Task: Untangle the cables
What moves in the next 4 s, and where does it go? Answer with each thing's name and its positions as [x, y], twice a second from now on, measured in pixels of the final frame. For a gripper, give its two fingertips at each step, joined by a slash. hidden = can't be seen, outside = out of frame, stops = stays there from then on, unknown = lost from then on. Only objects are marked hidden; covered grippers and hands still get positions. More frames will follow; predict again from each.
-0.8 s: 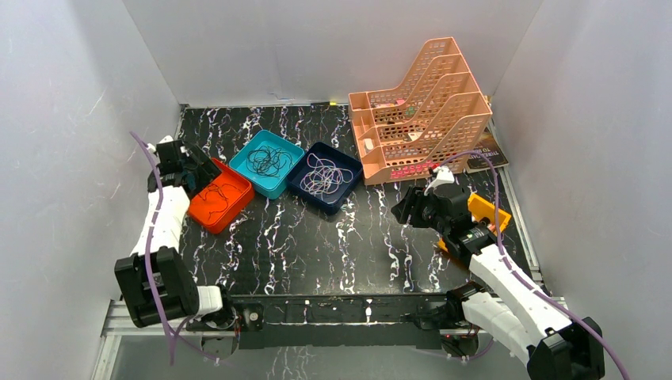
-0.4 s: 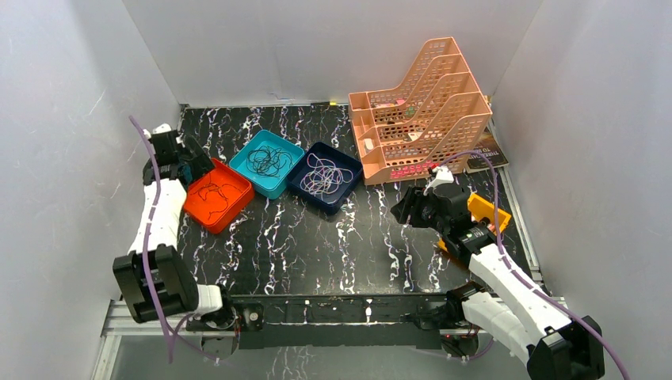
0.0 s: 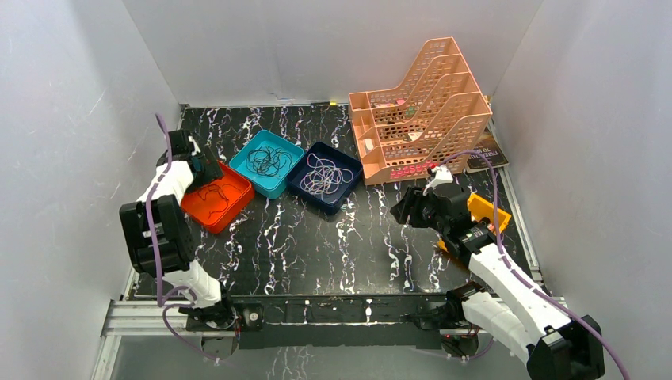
robot's left gripper: [200, 187]/[218, 178] [208, 182]/[215, 179] [216, 182]/[217, 181] [223, 182]/[224, 182] [214, 196]/[215, 196] [204, 196]/[214, 192] [191, 172]/[212, 163] [232, 184]/[261, 184] [270, 206]/[297, 215]
robot's right gripper: [392, 209]/[407, 210] [391, 209]/[407, 210] [391, 210]/[407, 211] [391, 210]/[406, 211] [391, 211]/[406, 212] [390, 212]/[406, 213] [396, 204]/[414, 204] [405, 183]/[434, 177] [406, 199]/[436, 182]

